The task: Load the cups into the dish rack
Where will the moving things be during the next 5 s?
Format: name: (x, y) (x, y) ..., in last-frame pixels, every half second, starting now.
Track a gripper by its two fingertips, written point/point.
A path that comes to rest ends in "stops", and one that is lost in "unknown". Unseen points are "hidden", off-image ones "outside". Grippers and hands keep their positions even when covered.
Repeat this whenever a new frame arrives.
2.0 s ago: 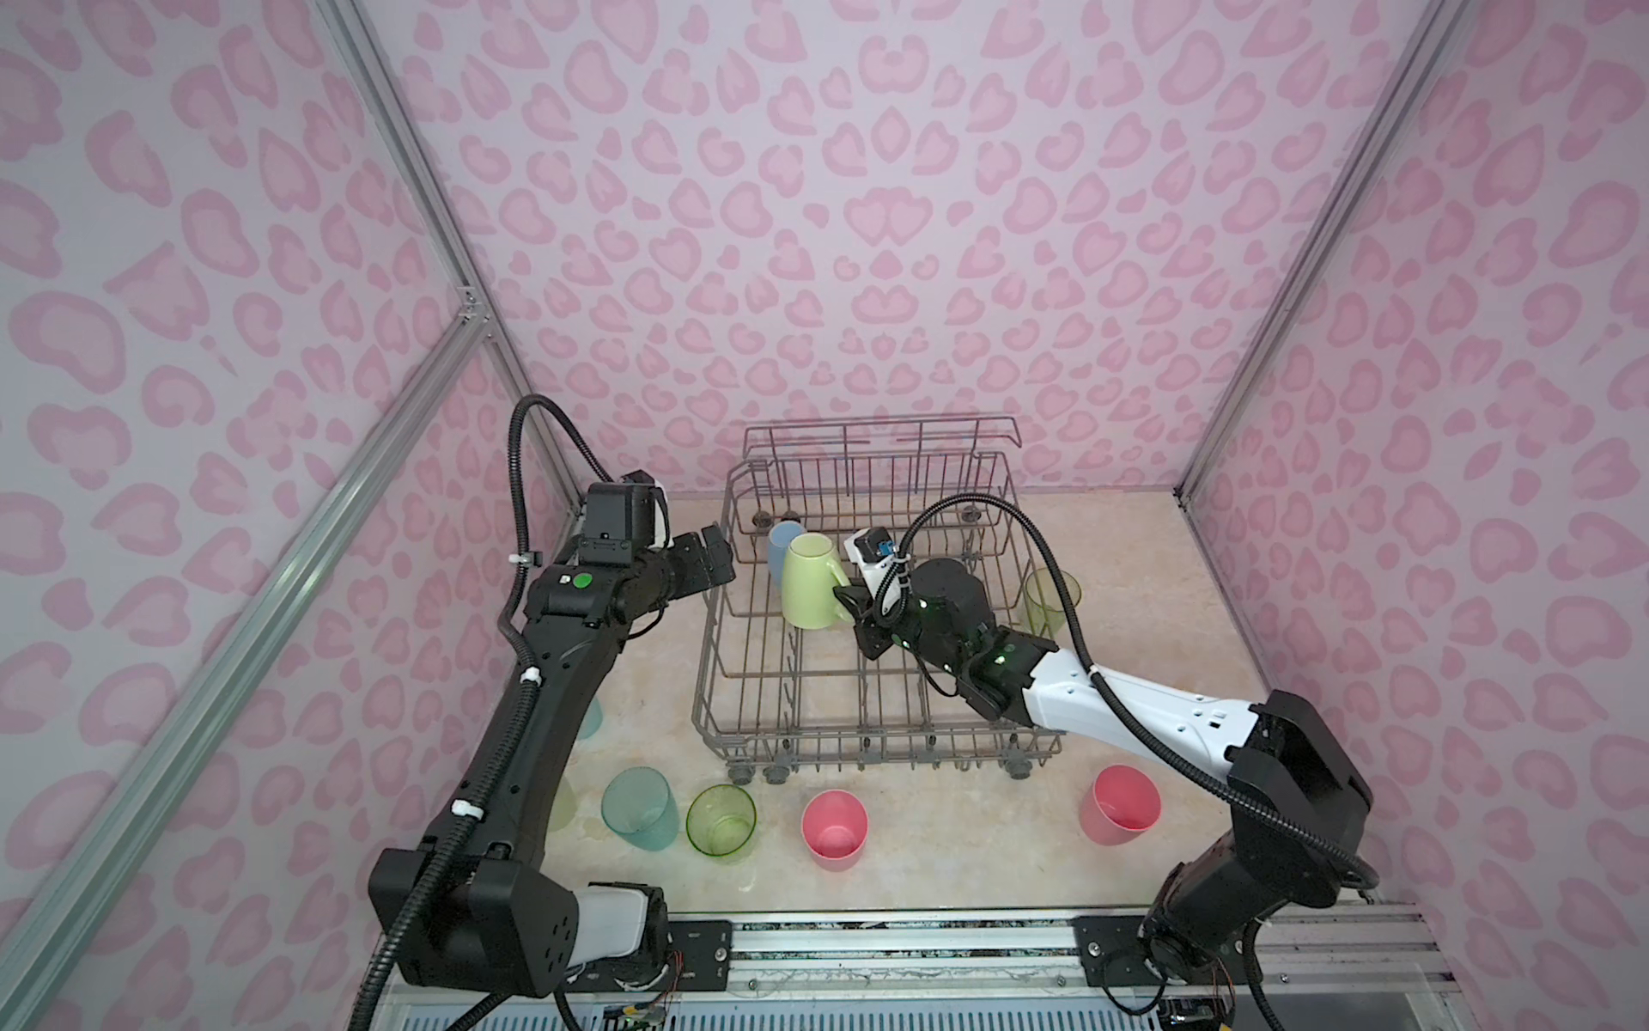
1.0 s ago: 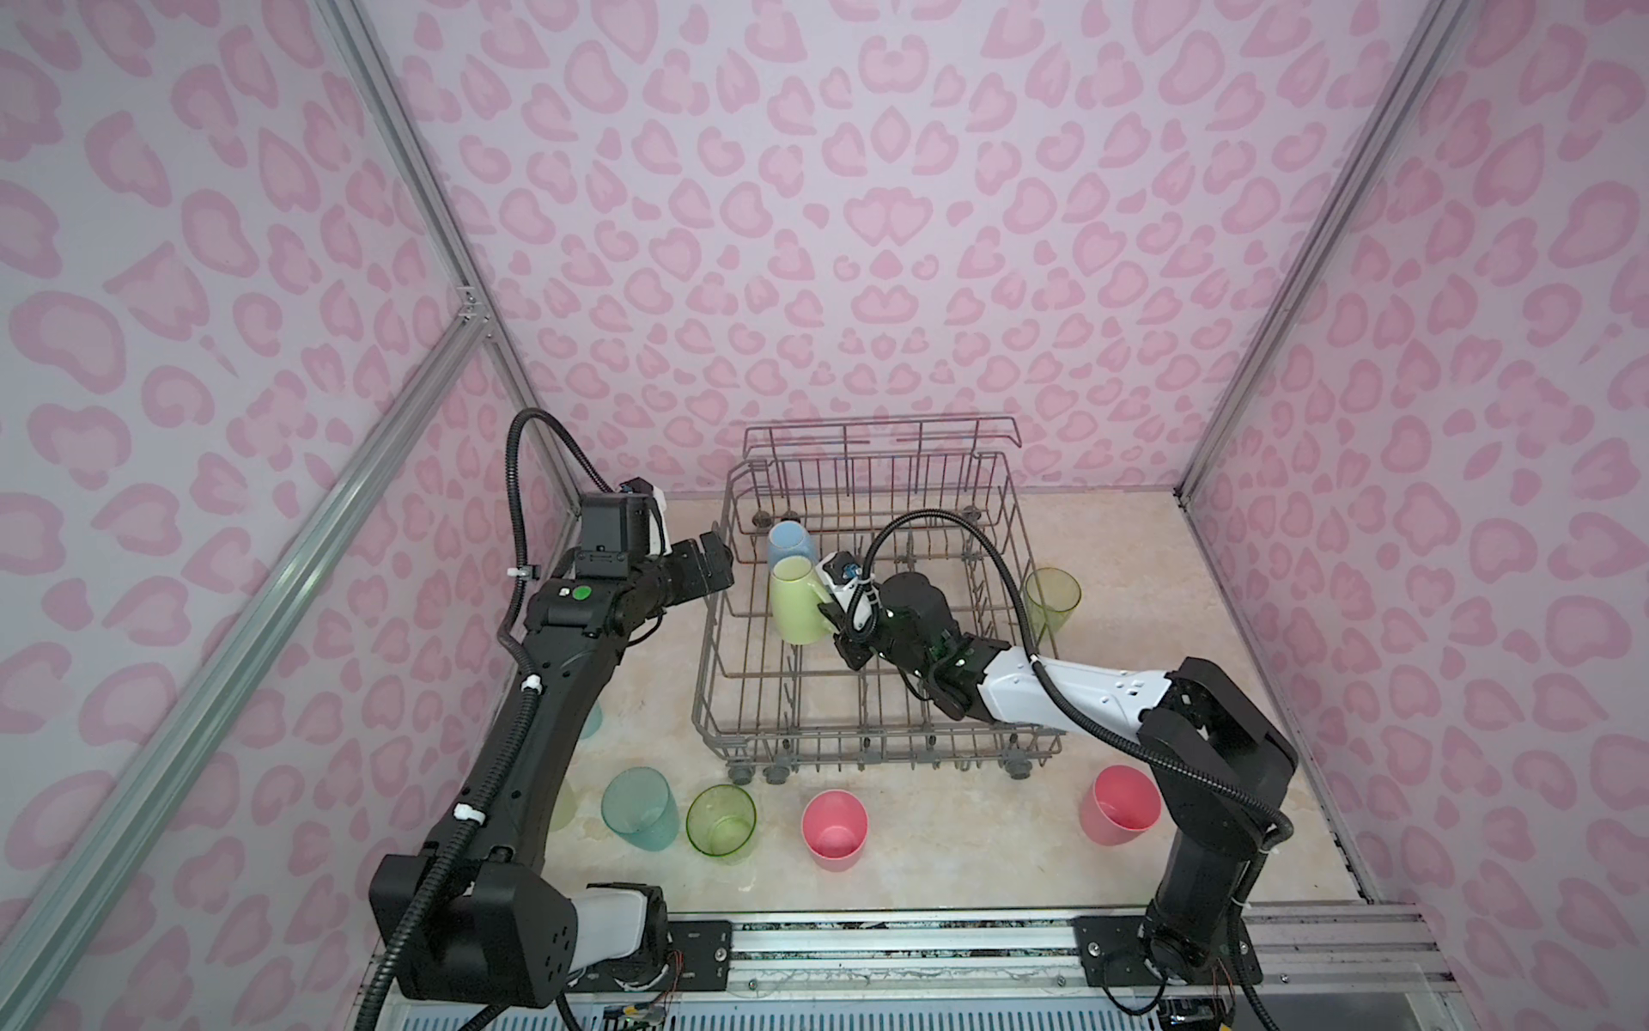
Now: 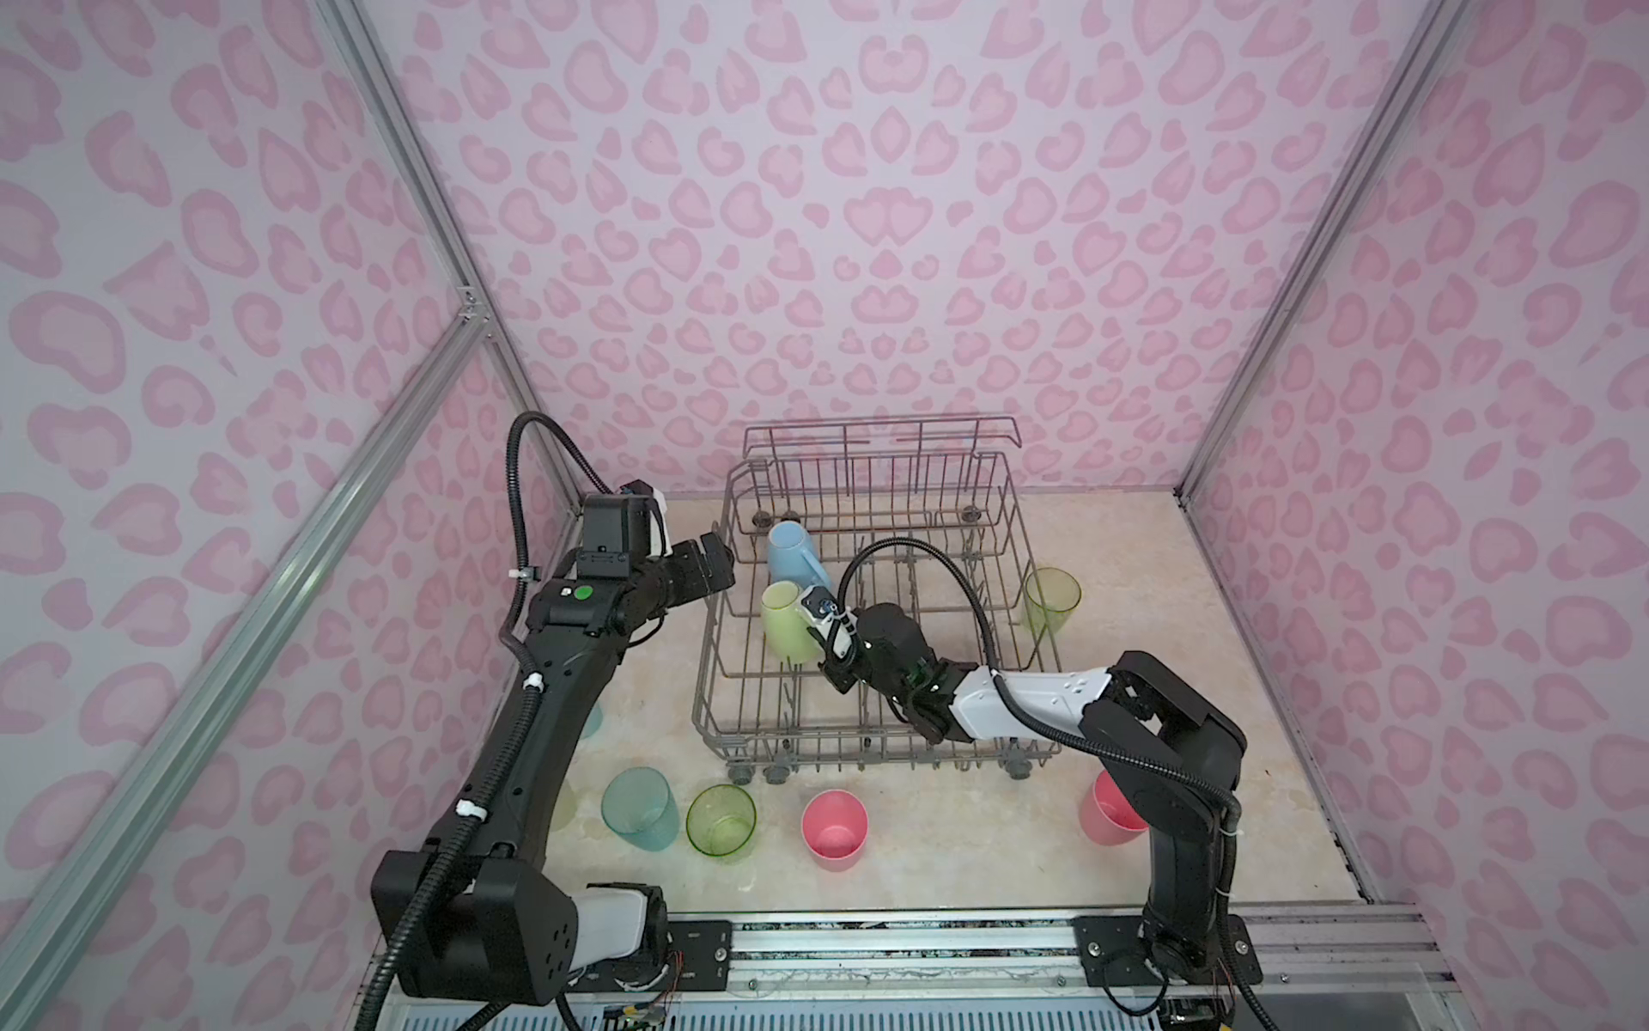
translucent pale blue cup: (577, 709) (577, 709) (577, 709) (577, 709) (577, 709) (577, 709) (577, 709) (577, 709) (577, 708) (575, 698) (579, 660)
robot's left gripper: (671, 577)/(731, 555) (671, 577)/(731, 555) (670, 577)/(731, 555) (659, 579)/(721, 555) (635, 610)/(700, 578) (582, 663)/(648, 624) (555, 686)/(612, 641) (563, 679)/(598, 649) (577, 675)/(590, 664) (583, 673)/(586, 670) (582, 639)/(586, 636)
robot's right gripper: (813, 627)/(817, 623) (812, 630)/(820, 621) (808, 628)/(832, 606) (815, 614)/(856, 581) (869, 592)/(923, 565) (879, 614)/(931, 592) (879, 640)/(926, 614) stops

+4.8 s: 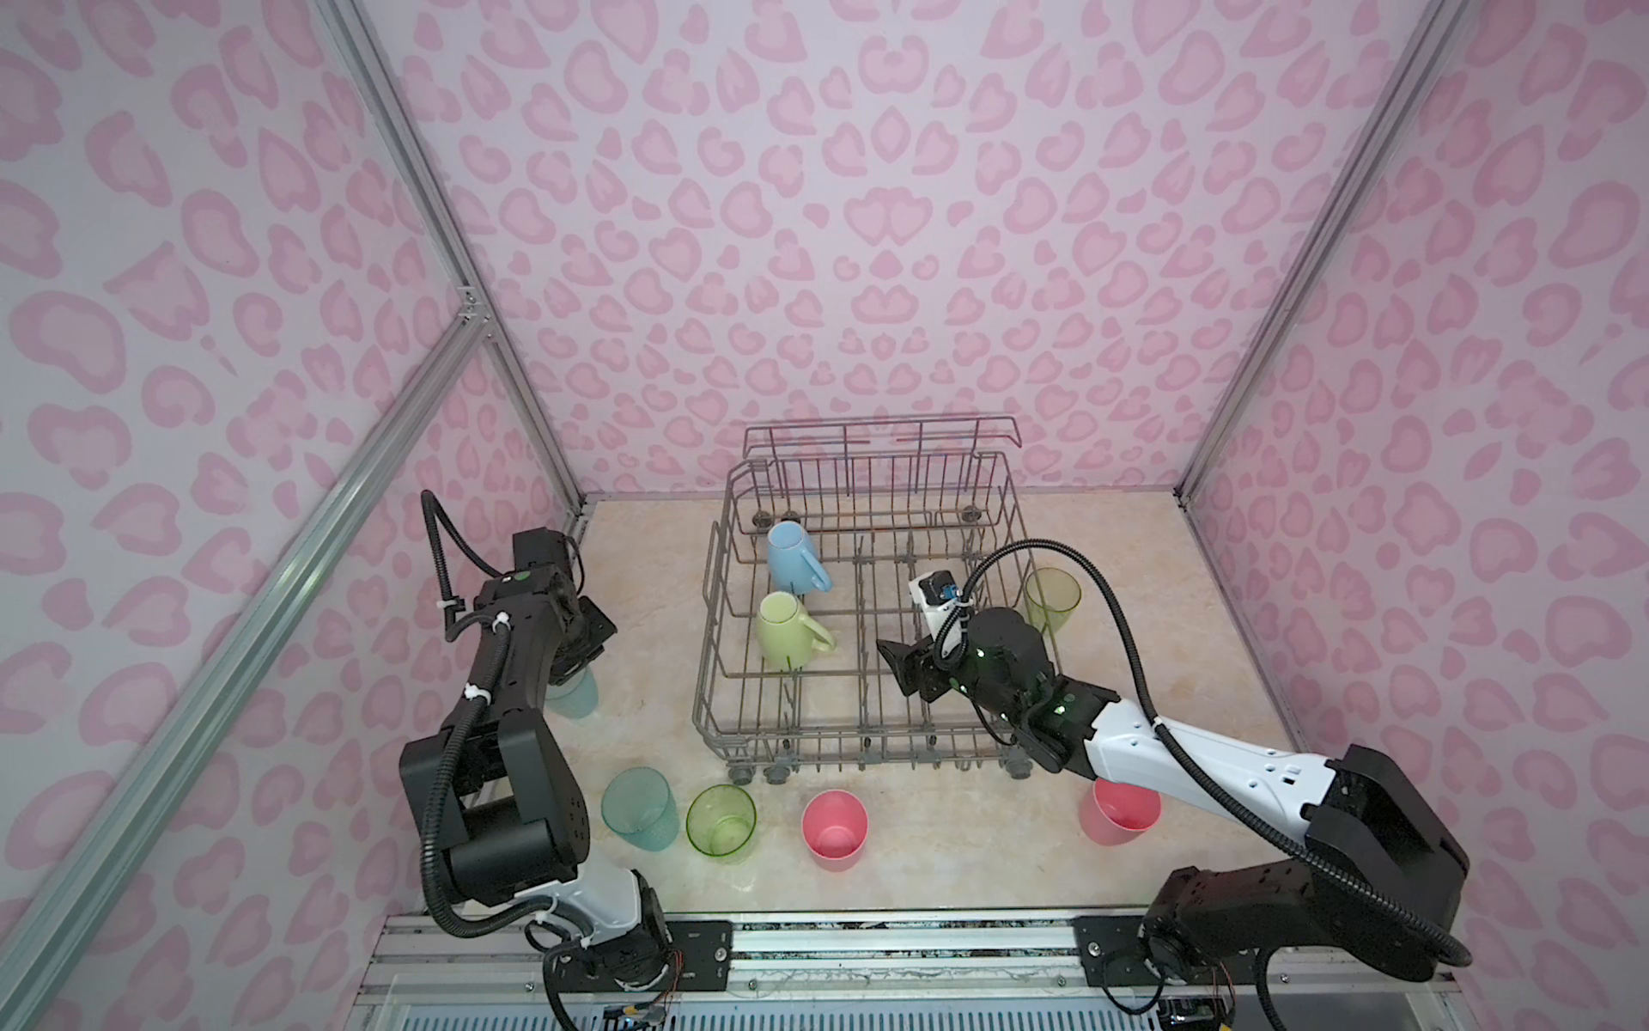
translucent pale blue cup: (572, 686) (590, 622) (655, 536) (754, 507) (803, 504) (851, 501) (869, 496) (879, 497) (896, 514) (870, 558) (833, 608)
robot's left gripper: (582, 659)/(585, 656) (594, 599)/(597, 596) (652, 512)/(655, 510) (758, 502)/(761, 501) (823, 507)/(825, 506) (853, 496)/(855, 496) (874, 493)/(876, 492) (868, 497)/(884, 492) (833, 503)/(867, 491) (735, 528)/(791, 505) (656, 565)/(712, 532)
robot's right gripper: (879, 643)/(923, 616) (877, 633)/(922, 608) (877, 606)/(926, 588) (888, 538)/(930, 552) (879, 494)/(899, 529) (889, 465)/(887, 509) (898, 456)/(892, 495) (903, 461)/(902, 493) (919, 470)/(928, 498) (889, 521)/(921, 529) (793, 617)/(830, 589)

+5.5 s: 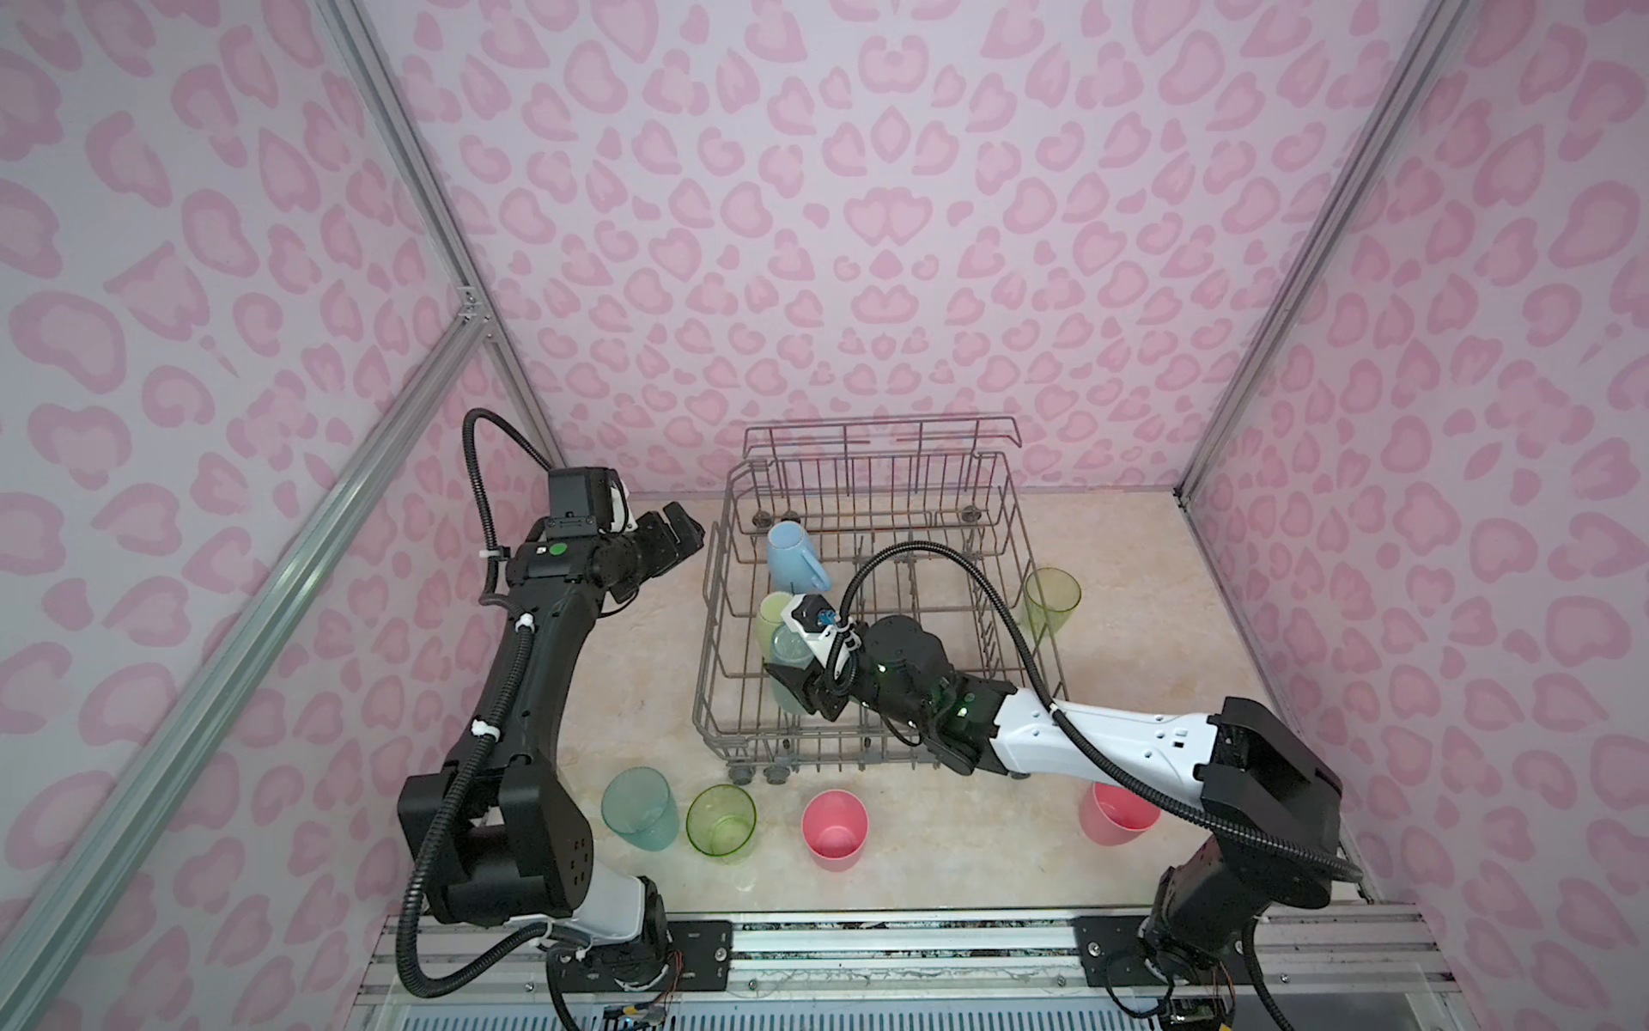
translucent pale blue cup: (796, 657) (785, 677) (783, 681) (786, 691) (791, 709) stops
robot's left gripper: (649, 566)/(701, 530) (650, 566)/(700, 528) (652, 567)/(701, 529) (652, 567)/(702, 529) (653, 567)/(702, 529) (653, 568)/(702, 530) (647, 576)/(695, 537) (609, 628)/(661, 581) (569, 716)/(622, 659) (550, 761)/(593, 701) (528, 786)/(562, 730)
robot's right gripper: (768, 664)/(797, 626) (758, 686)/(784, 647) (759, 690)/(783, 652) (760, 692)/(782, 652) (770, 705)/(793, 656) (773, 698)/(801, 640) (802, 648)/(839, 603) (847, 645)/(889, 613) (851, 655)/(892, 626) (827, 666)/(868, 629) (839, 670)/(880, 633)

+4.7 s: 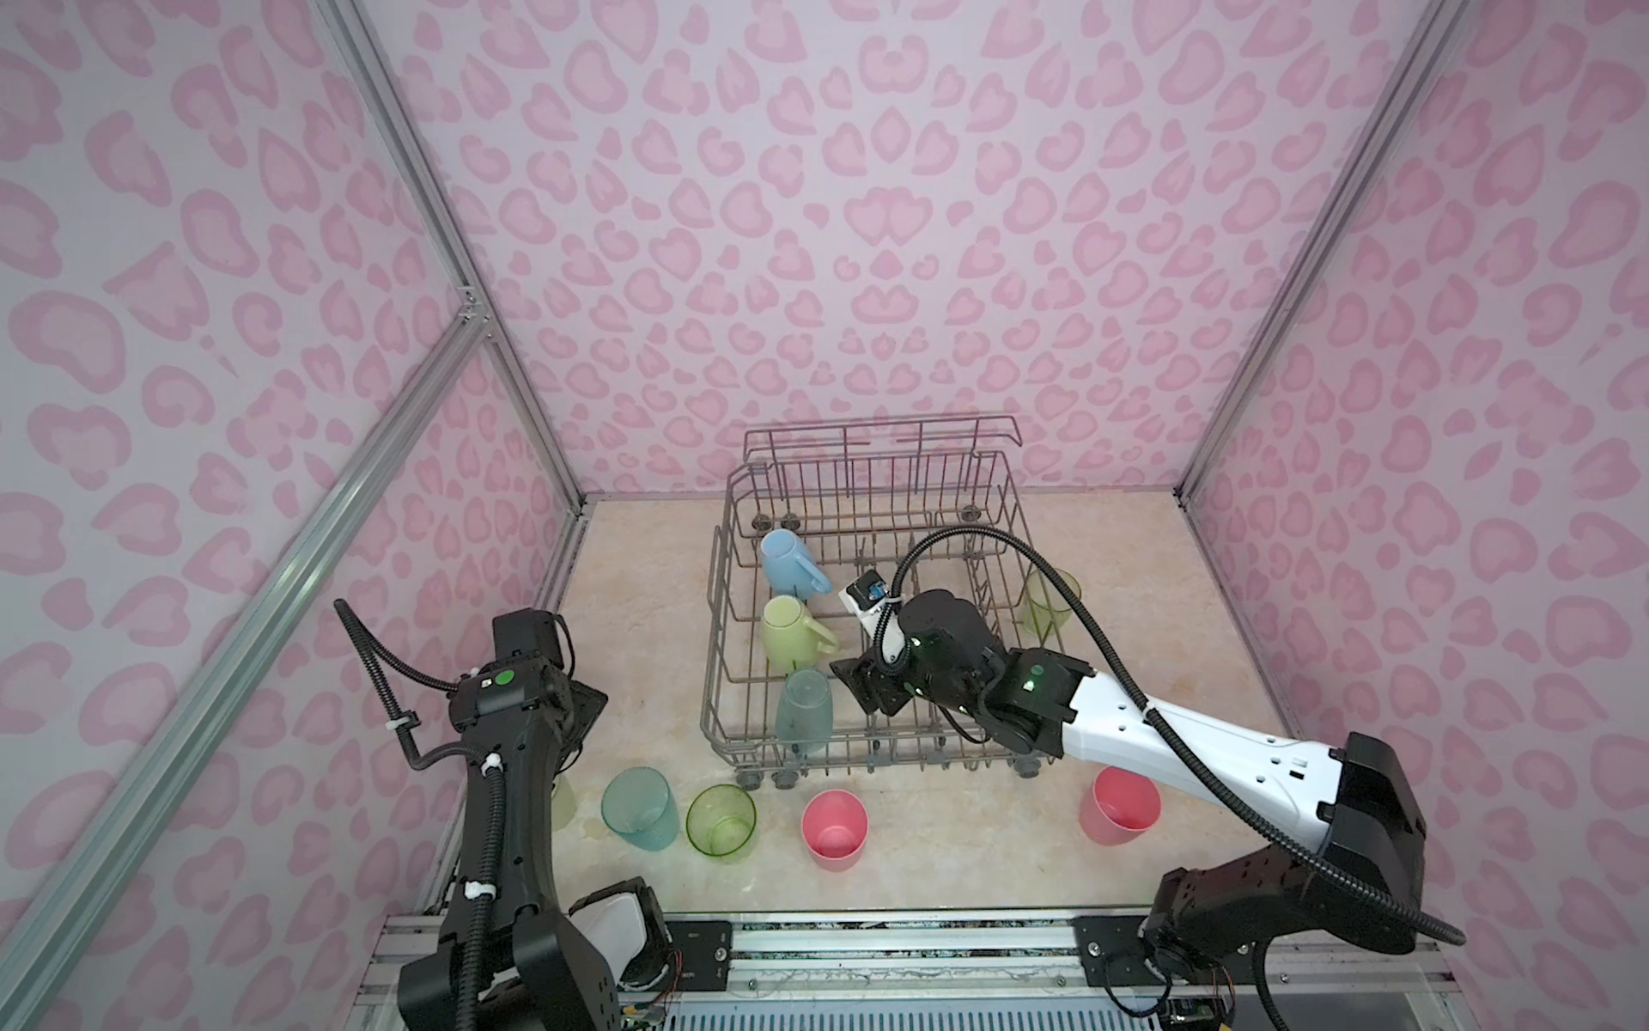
translucent pale yellow cup: (549, 796) (549, 796) (549, 796) (549, 795) (551, 788) (566, 710) (649, 610) (756, 538) (851, 518) (895, 512) (913, 508)
robot's left gripper: (538, 778)/(577, 718) (528, 781)/(557, 733) (537, 773)/(553, 747) (543, 770)/(551, 756) (553, 758)/(555, 753) (577, 678)/(580, 674) (640, 580)/(644, 577) (760, 529)/(763, 528) (850, 519)/(852, 519) (891, 511)/(893, 511) (913, 511)/(915, 512)
robot's right gripper: (834, 666)/(875, 629) (841, 673)/(882, 636) (843, 674)/(884, 636) (846, 672)/(887, 634) (848, 670)/(890, 632) (858, 654)/(902, 623) (886, 594)/(931, 583) (912, 530)/(945, 545) (926, 494)/(941, 526) (943, 476)/(945, 515) (943, 480)/(941, 521)

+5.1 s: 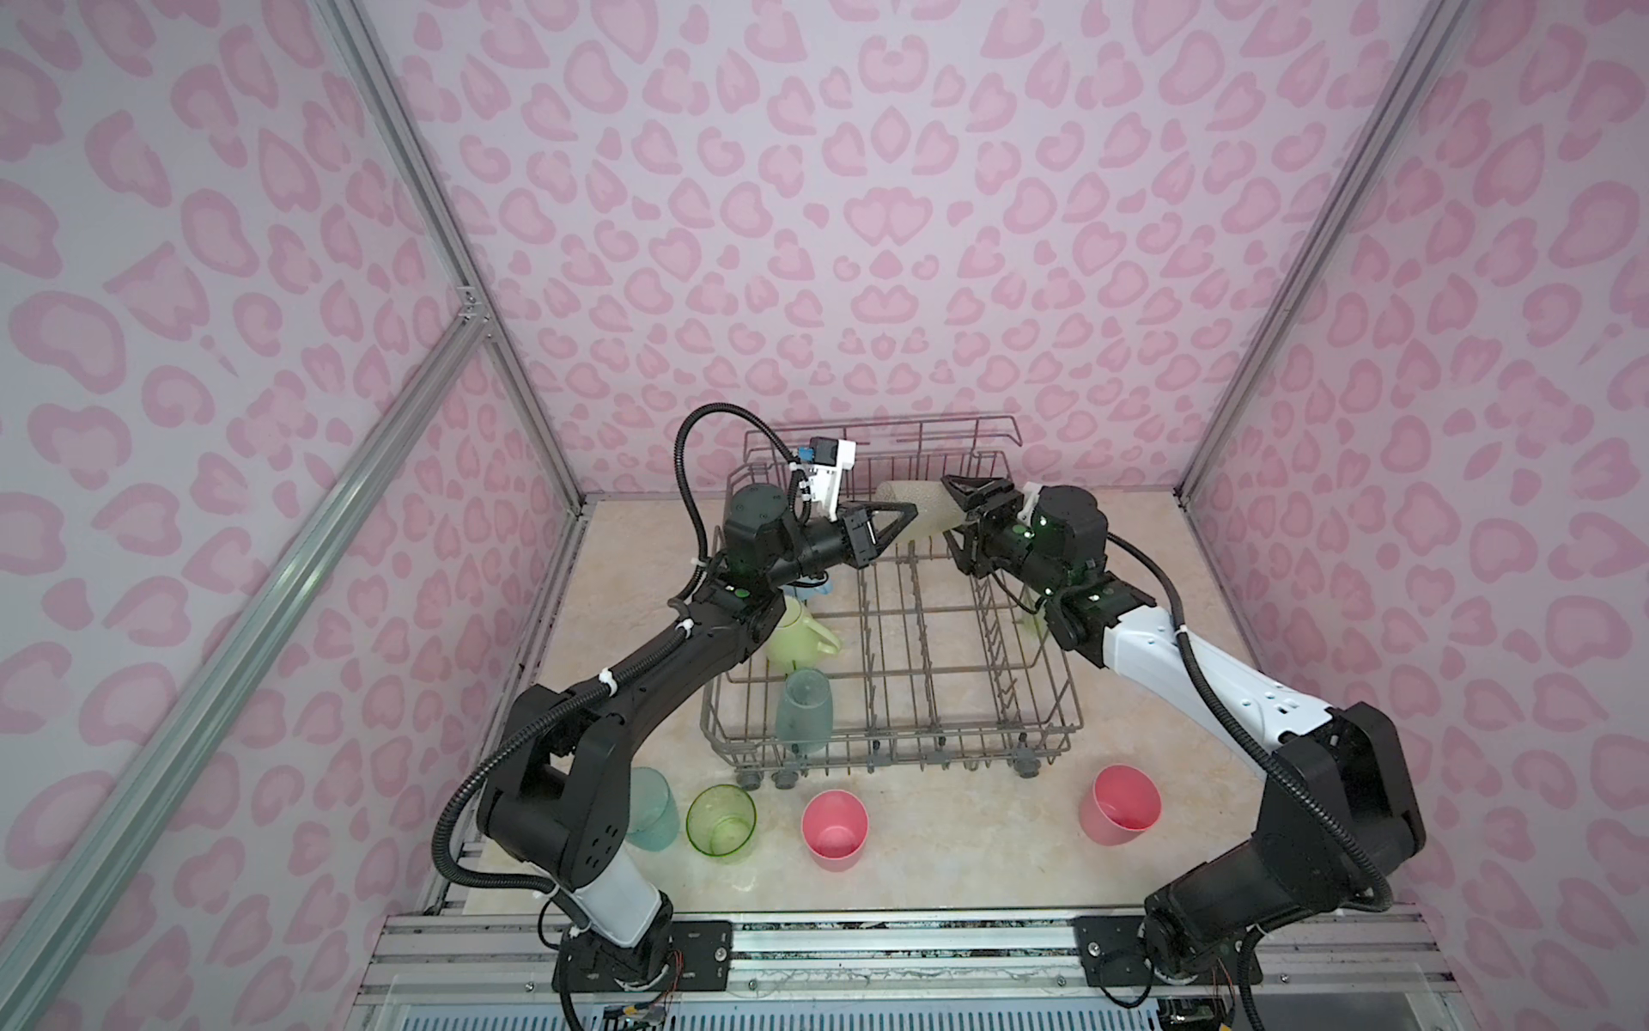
translucent pale yellow cup: (917, 508) (925, 505) (933, 510) (933, 525) (920, 530) (899, 529) (879, 528) (868, 539) (868, 554) stops
robot's left gripper: (916, 511)/(918, 511) (926, 506)/(928, 506) (906, 506)/(932, 508) (840, 519)/(885, 508) (730, 553)/(787, 530) (674, 619)/(733, 589) stops
robot's right gripper: (943, 480)/(941, 521) (950, 481)/(948, 512) (947, 488)/(948, 520) (959, 499)/(972, 526) (922, 479)/(952, 492) (860, 499)/(893, 492) (853, 505)/(882, 493) (844, 518)/(872, 505) (845, 543)/(872, 528) (841, 550)/(883, 527) (855, 518)/(904, 496)

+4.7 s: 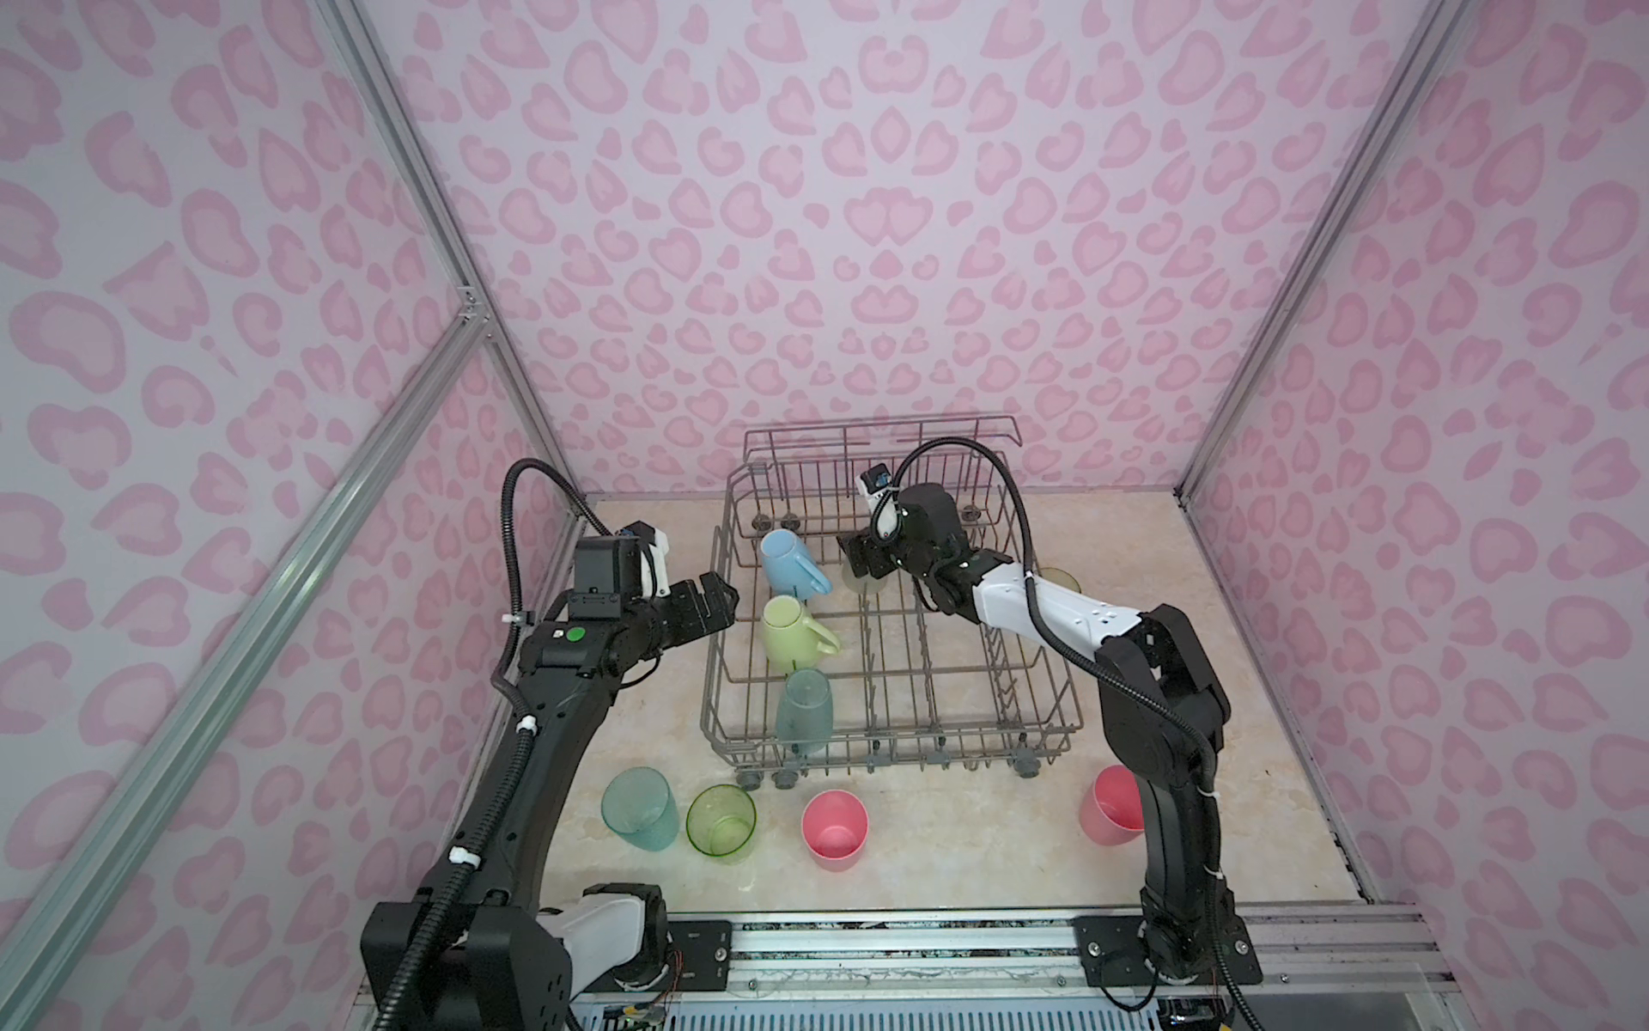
robot's left gripper: (679, 618)/(737, 595) (664, 636)/(723, 606) (622, 689)/(683, 647) (614, 755)/(662, 709) (634, 777)/(666, 735) (653, 774)/(665, 757) (654, 765)/(659, 758) (637, 704)/(643, 697) (632, 728)/(658, 701) (644, 764)/(668, 738) (653, 754)/(657, 750)
robot's right gripper: (840, 537)/(885, 512) (877, 521)/(928, 502) (925, 578)/(976, 560) (956, 602)/(1010, 584) (953, 612)/(1006, 593) stops

